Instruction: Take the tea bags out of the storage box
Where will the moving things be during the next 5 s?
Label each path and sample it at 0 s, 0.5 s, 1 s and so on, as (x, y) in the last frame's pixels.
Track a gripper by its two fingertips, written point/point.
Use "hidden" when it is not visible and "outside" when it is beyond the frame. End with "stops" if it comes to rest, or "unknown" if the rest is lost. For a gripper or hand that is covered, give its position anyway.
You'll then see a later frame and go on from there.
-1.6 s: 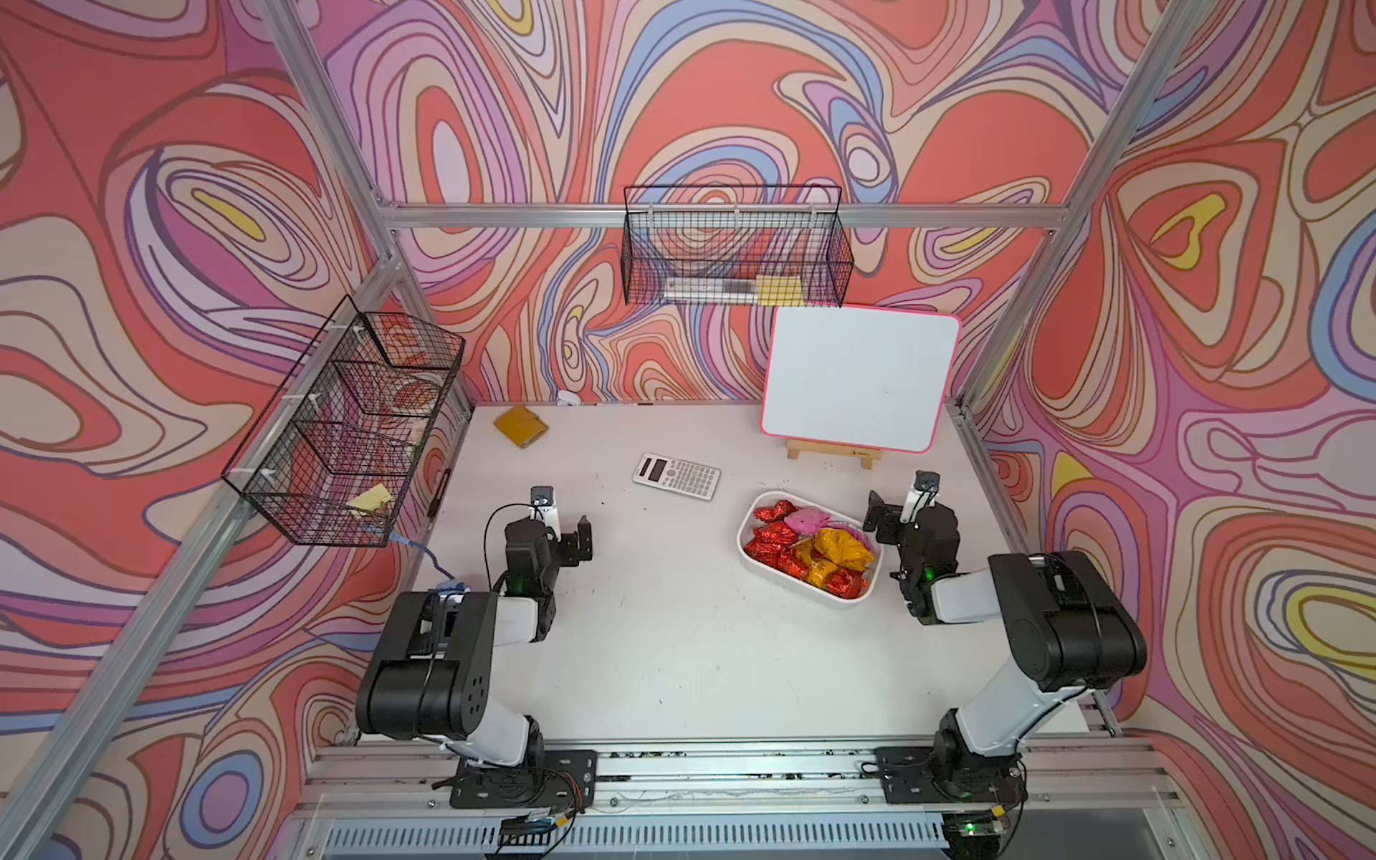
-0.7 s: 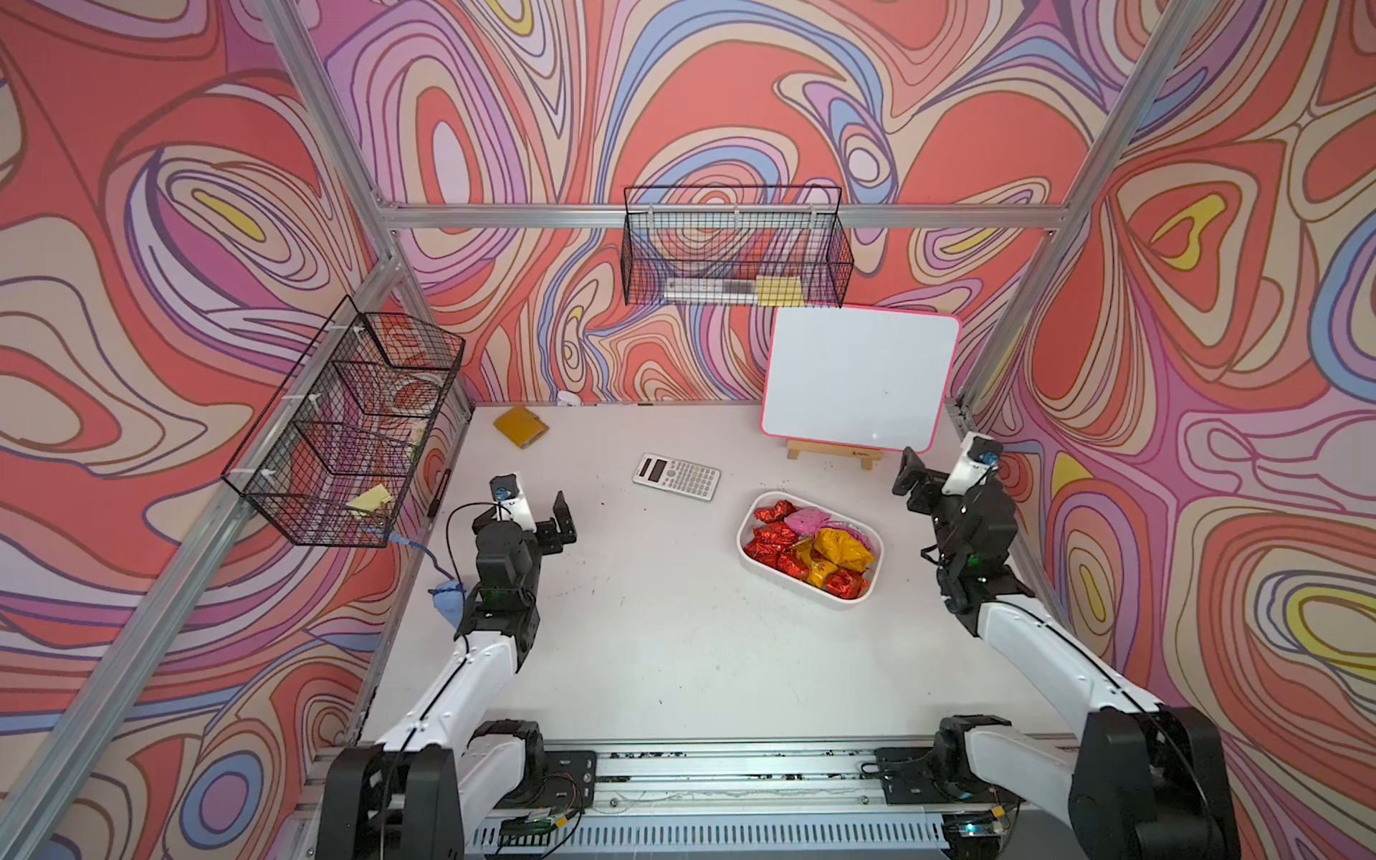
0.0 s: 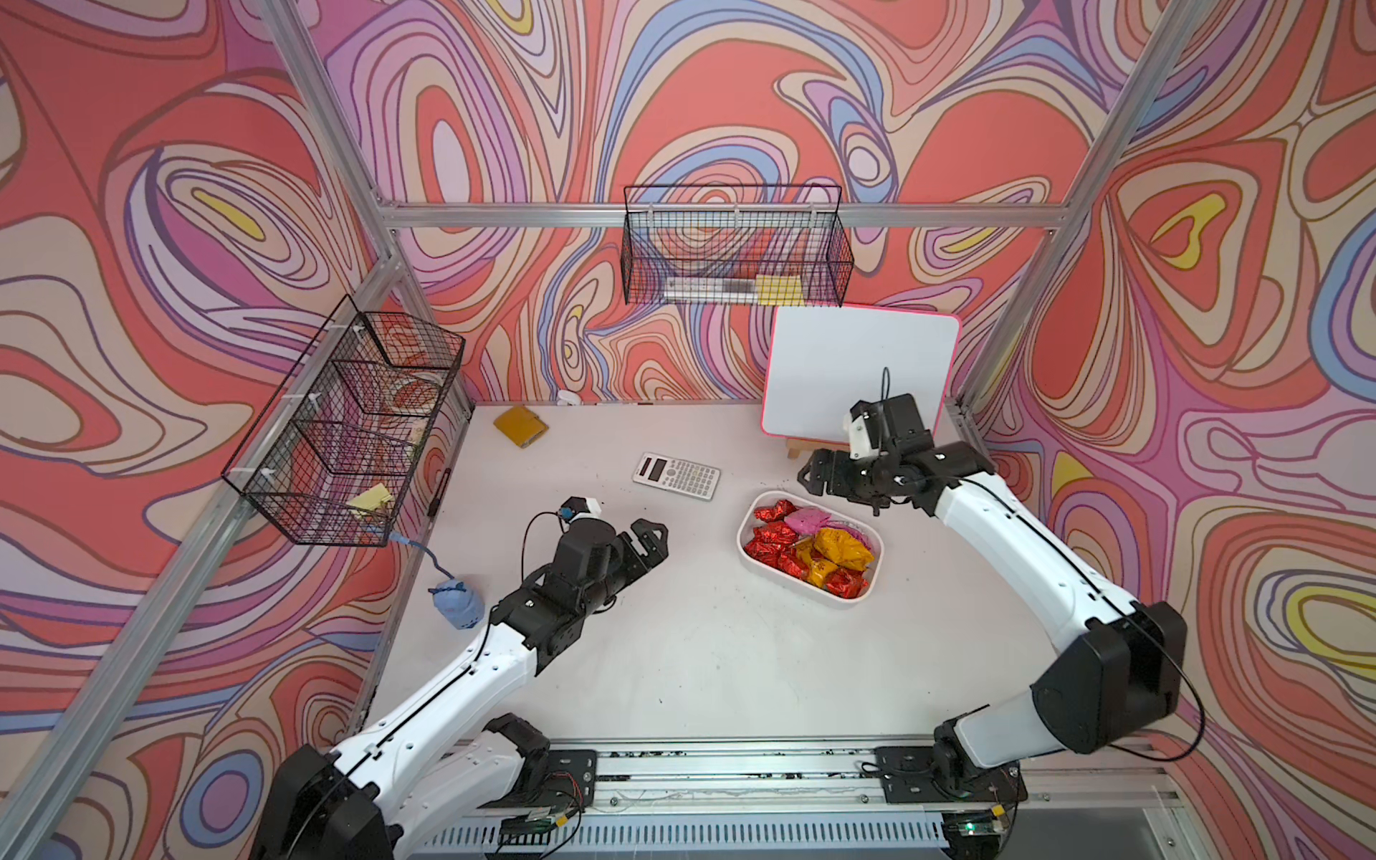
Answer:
pink tea bag: (806, 520) (806, 520) (806, 520) (754, 536) (681, 562) (628, 598) (633, 600) (647, 600) (646, 598) (656, 601) (650, 608)
robot's left gripper: (626, 557)/(664, 529) (652, 567)/(689, 536) (647, 559)/(683, 527) (639, 566)/(673, 531) (595, 612)/(622, 569) (575, 646)/(598, 606) (601, 640)/(632, 599) (628, 616)/(651, 587) (641, 592)/(647, 586) (652, 602)/(661, 601) (655, 567)/(687, 557)
robot's right gripper: (802, 477)/(845, 487) (782, 522)/(826, 528) (797, 524)/(812, 526) (812, 508)/(824, 509) (682, 589)/(689, 584) (641, 616)/(654, 603) (642, 588)/(674, 562) (705, 568)/(743, 552) (737, 565)/(775, 557) (752, 569)/(790, 565) (781, 544)/(815, 541)

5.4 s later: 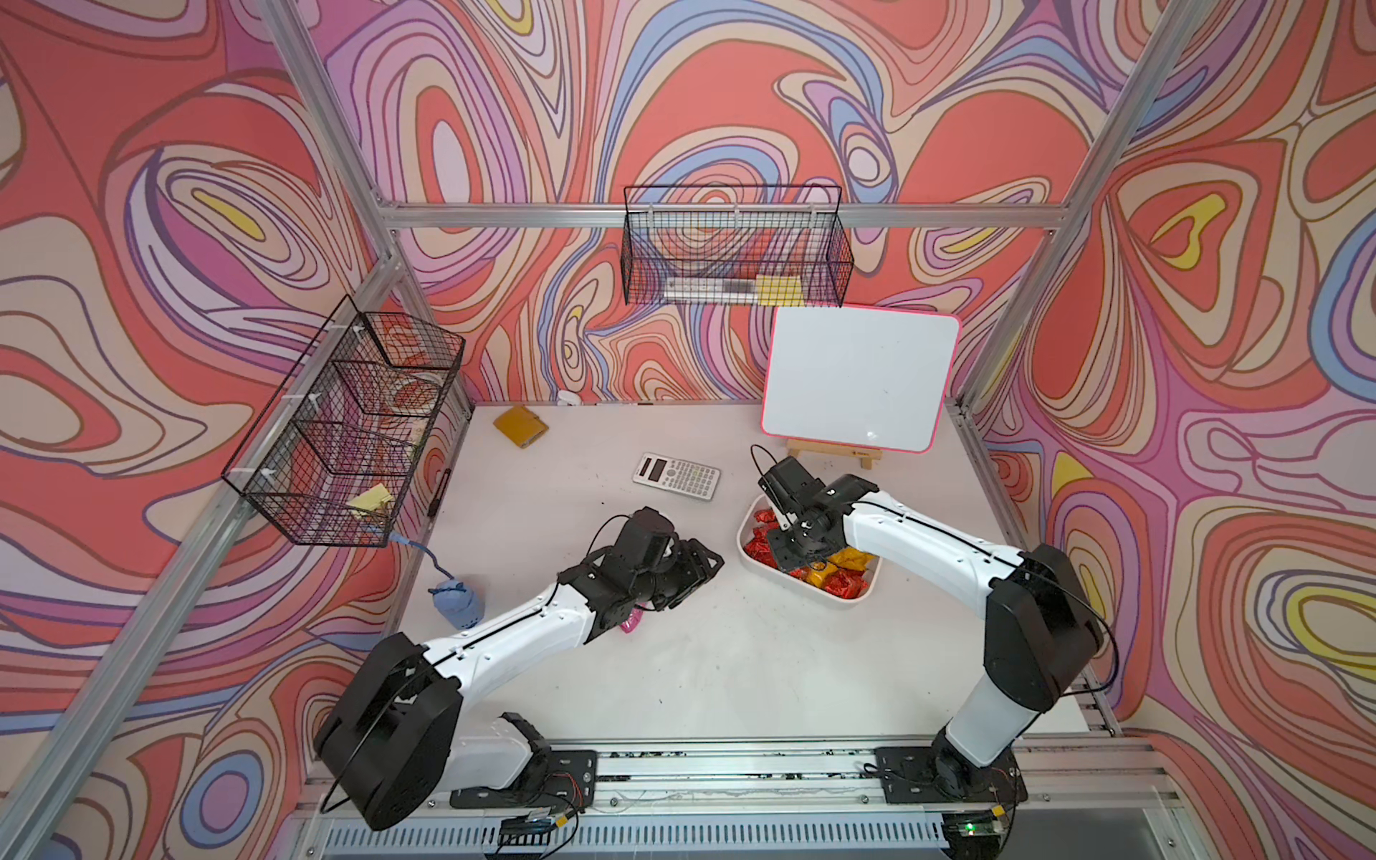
white storage box: (811, 546) (811, 546) (811, 546) (811, 546) (811, 546) (813, 546) (836, 563) stops
red tea bag: hidden hidden hidden (789, 561) (787, 559) (787, 555) (843, 548) (839, 558) (718, 589) (679, 596) (675, 600)
yellow tea bag: (847, 555) (847, 555) (847, 555) hidden hidden (839, 563) (860, 589) stops
red tea bag: (765, 540) (765, 540) (765, 540) (770, 540) (772, 537) (778, 535) (806, 544) (808, 546) hidden (811, 553) (811, 553)
small red tea bag: (772, 512) (772, 512) (772, 512) (772, 512) (772, 512) (778, 510) (817, 522) (821, 524) hidden hidden hidden
red tea bag: (843, 583) (843, 583) (843, 583) (843, 583) (843, 583) (843, 583) (836, 611) stops
robot's left gripper: (700, 578)/(722, 561) (719, 576)/(735, 557) (731, 574)/(749, 552) (737, 572)/(756, 549) (752, 570)/(767, 552) (757, 561)/(764, 553) (776, 543)/(780, 540) (760, 534)/(782, 525) (646, 549)/(667, 531) (612, 584)/(632, 564) (663, 576)/(686, 558)
robot's right gripper: (779, 558)/(800, 550) (784, 558)/(791, 555) (790, 547)/(790, 547) (802, 537)/(802, 537) (822, 532)/(822, 532) (848, 532)/(849, 532) (863, 538)/(863, 538) (842, 549)/(842, 549) (726, 571)/(726, 571) (684, 581)/(685, 581) (722, 535)/(743, 533)

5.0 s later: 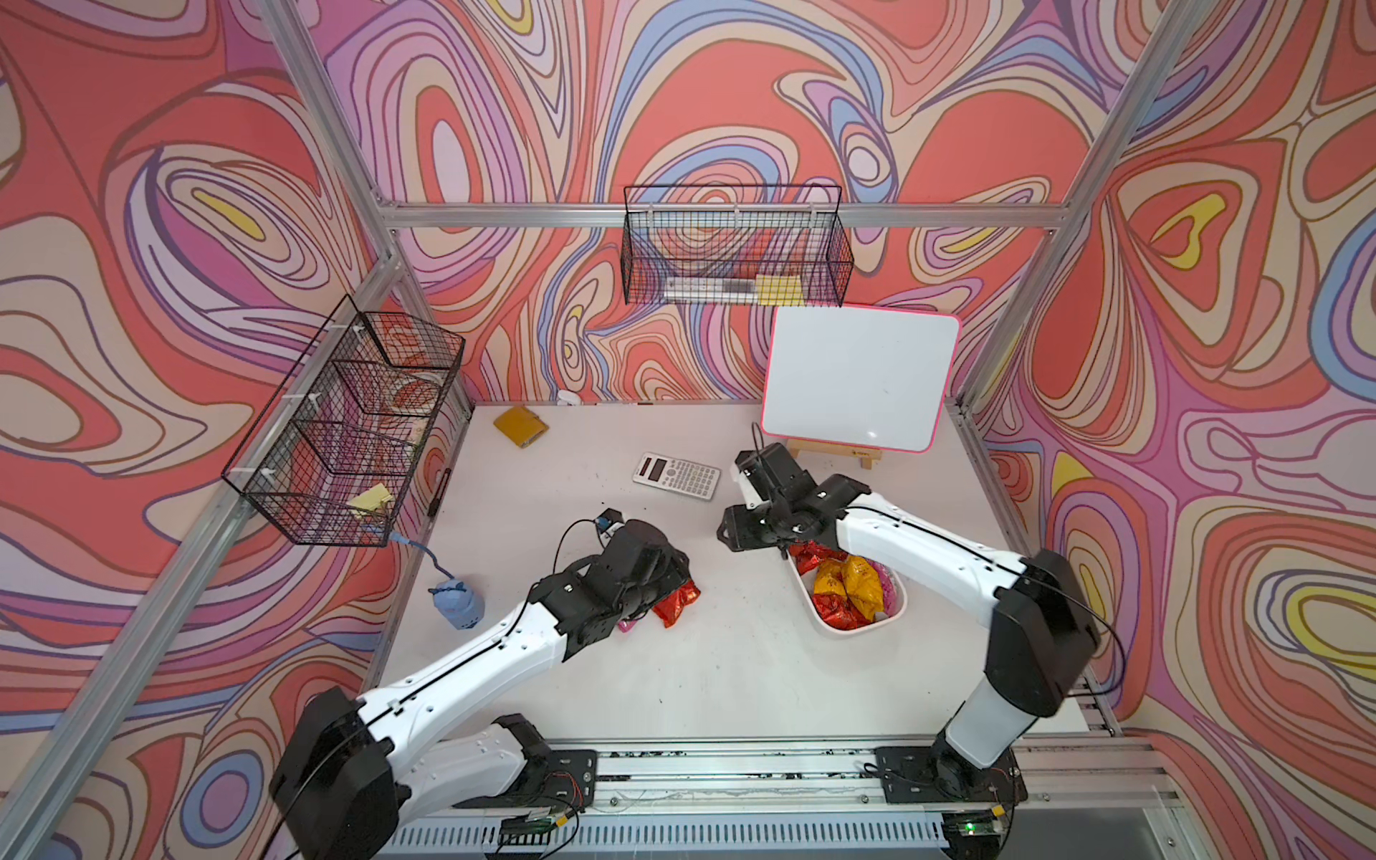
yellow tea bag: (862, 587) (862, 587) (862, 587) (861, 590) (856, 591) (855, 586) (828, 581) (759, 591) (718, 596) stops
robot's left gripper: (663, 576)/(686, 558) (763, 572)/(787, 556) (791, 583)/(808, 572) (799, 571)/(804, 568) (794, 558)/(803, 556) (787, 526)/(804, 520) (715, 551)/(729, 542) (674, 562)/(687, 551) (668, 569)/(683, 558) (717, 547)/(739, 537) (830, 551)/(860, 546)
robot's right gripper: (721, 535)/(743, 533) (825, 541)/(862, 552) (848, 569)/(890, 580) (850, 586)/(880, 594) (856, 592)/(870, 596) (868, 594)/(868, 594) (871, 574)/(872, 574) (770, 593)/(771, 593) (727, 596)/(728, 596) (772, 550)/(789, 554) (904, 531)/(927, 538)

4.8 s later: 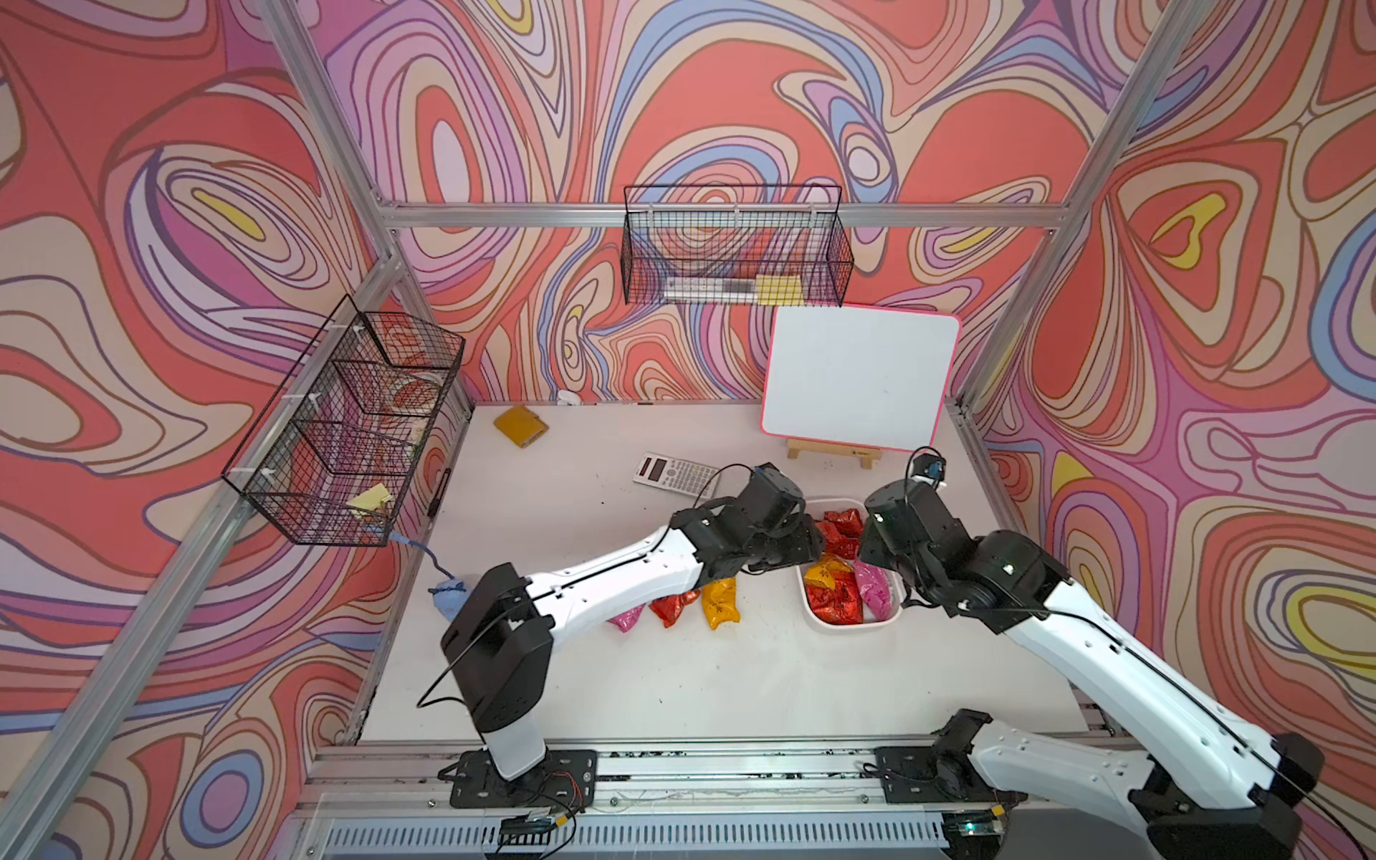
small red tea bag: hidden hidden hidden hidden hidden hidden (811, 527) (811, 527) (808, 528) (794, 526) (737, 529)
robot's left gripper: (799, 548)/(825, 542) (814, 562)/(853, 552) (812, 547)/(851, 529) (826, 545)/(843, 536) (831, 542)/(836, 540) (789, 534)/(793, 533) (709, 530)/(716, 529) (698, 539)/(729, 538) (678, 530)/(705, 518) (662, 537)/(687, 523) (608, 579)/(627, 557)
robot's right gripper: (869, 524)/(891, 530) (920, 537)/(944, 546) (922, 537)/(946, 546) (918, 535)/(942, 543) (914, 535)/(938, 544) (871, 542)/(893, 550) (825, 535)/(843, 545) (811, 522)/(828, 534) (800, 525)/(807, 530) (817, 525)/(817, 525) (716, 524)/(716, 524)

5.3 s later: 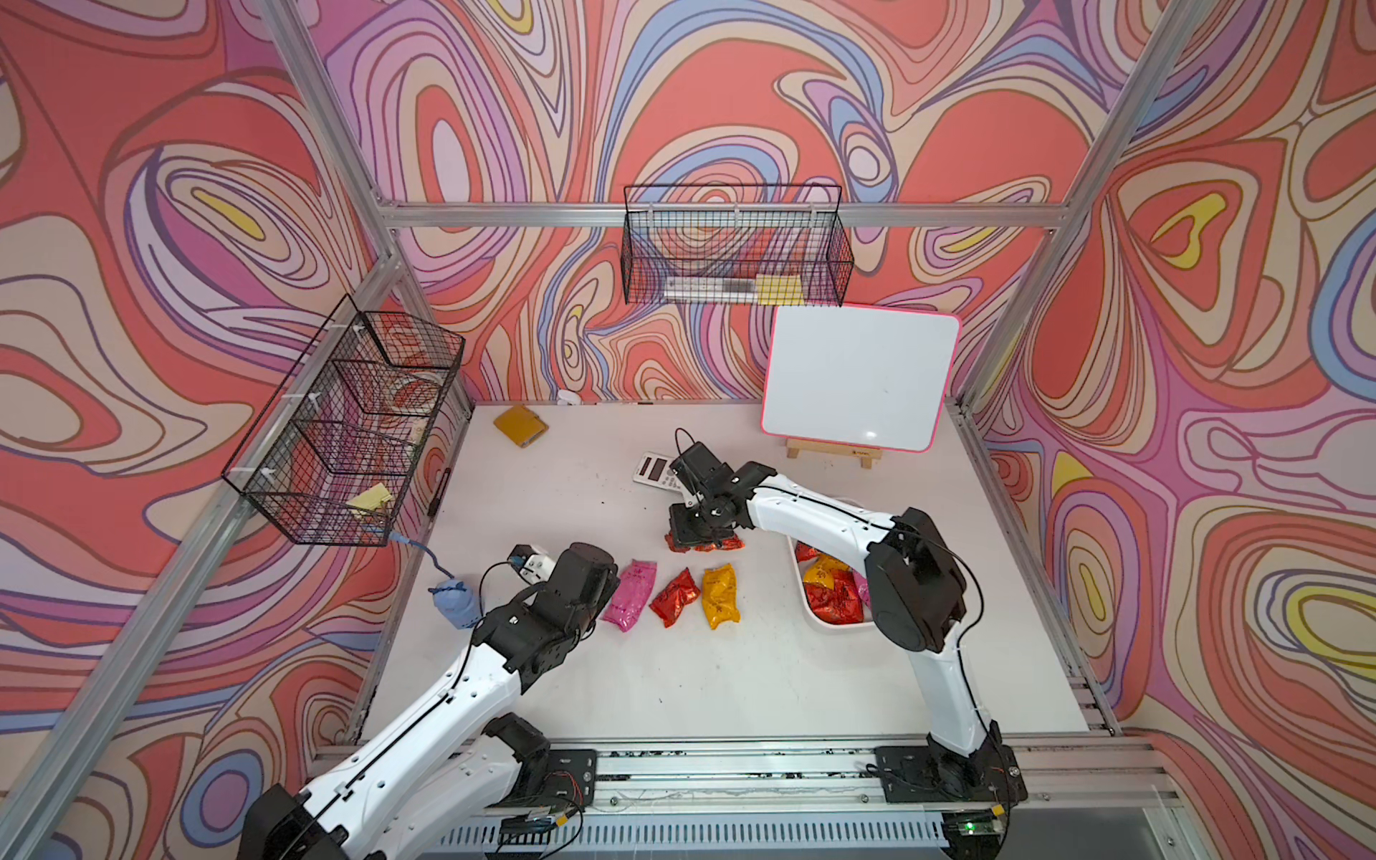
red tea bag: (832, 604) (832, 604) (832, 604) (832, 604) (832, 604) (832, 604) (832, 601) (817, 584) (762, 568) (750, 580) (763, 580)
robot's left gripper: (586, 592)/(603, 567) (591, 583)/(611, 561) (647, 558)/(671, 540) (767, 577)/(790, 563) (789, 579)/(803, 570) (798, 571)/(806, 567) (792, 560)/(808, 555) (758, 534)/(784, 522) (686, 547)/(707, 529) (683, 559)/(708, 542) (777, 534)/(814, 532)
robot's right gripper: (680, 537)/(680, 537) (671, 539)/(688, 536) (785, 542)/(810, 547) (829, 597)/(860, 607) (810, 596)/(839, 604) (816, 595)/(824, 597) (827, 595)/(828, 595) (833, 569)/(833, 569) (761, 556)/(761, 556) (745, 553)/(767, 561) (871, 503)/(900, 515)

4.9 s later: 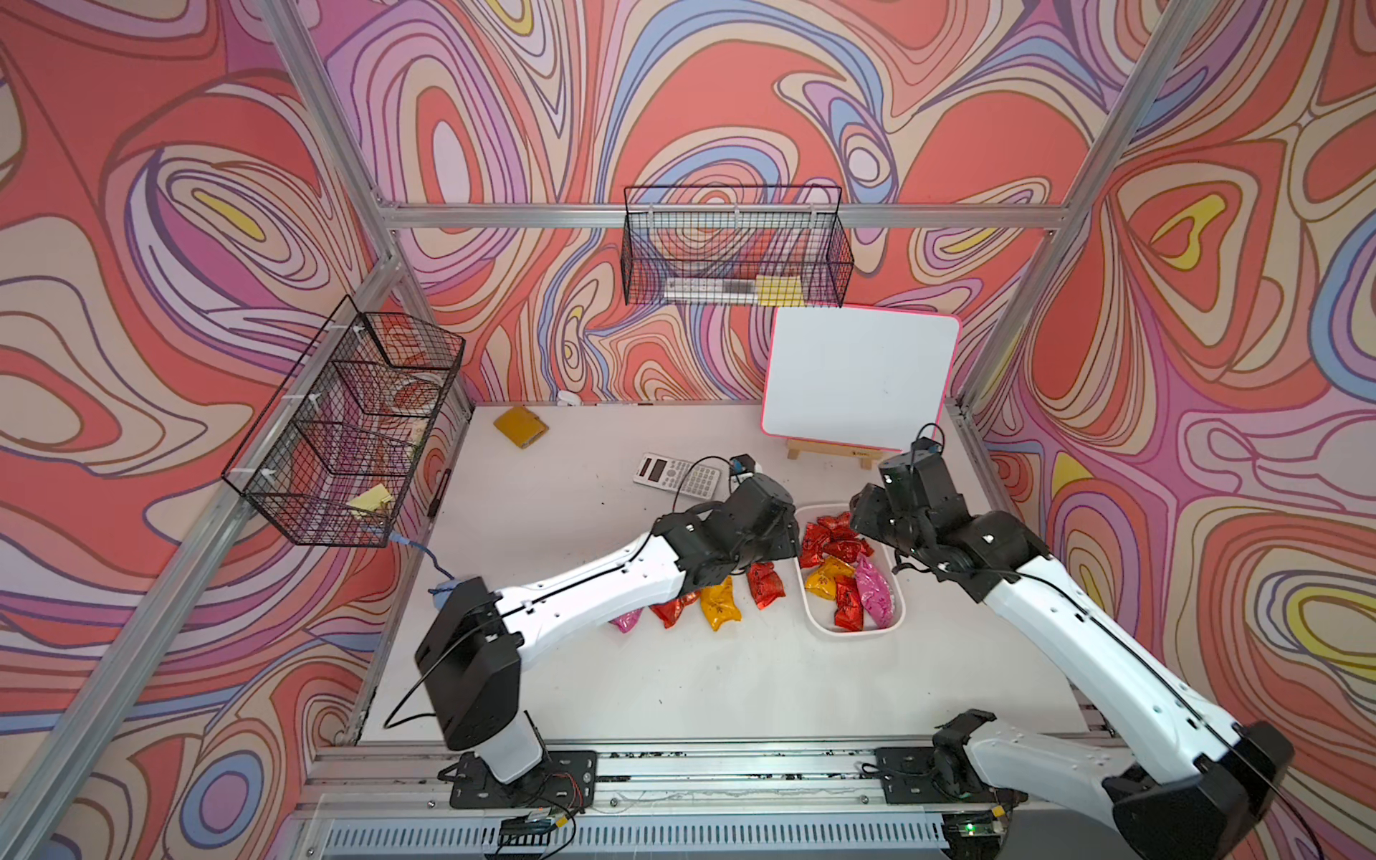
yellow tea bag: (826, 580) (826, 580) (826, 580) (825, 572) (821, 527) (628, 544) (636, 546) stops
red tea bag: (847, 606) (847, 606) (847, 606) (844, 606) (828, 606) (828, 606) (828, 606) (827, 605) (826, 604) (830, 596) (806, 576)
robot's left gripper: (762, 533)/(798, 528) (827, 555)/(860, 570) (824, 568)/(845, 580) (831, 573)/(831, 574) (804, 529)/(805, 529) (626, 525)/(627, 525) (620, 536)/(646, 533) (619, 501)/(648, 490) (614, 530)/(638, 513) (614, 531)/(637, 513) (607, 539)/(629, 520)
robot's right gripper: (855, 502)/(882, 513) (936, 534)/(968, 550) (934, 545)/(966, 561) (934, 549)/(967, 565) (918, 546)/(951, 562) (861, 551)/(891, 563) (825, 571)/(854, 579) (819, 599)/(847, 603) (822, 600)/(834, 601) (829, 592)/(834, 592) (799, 574)/(804, 574)

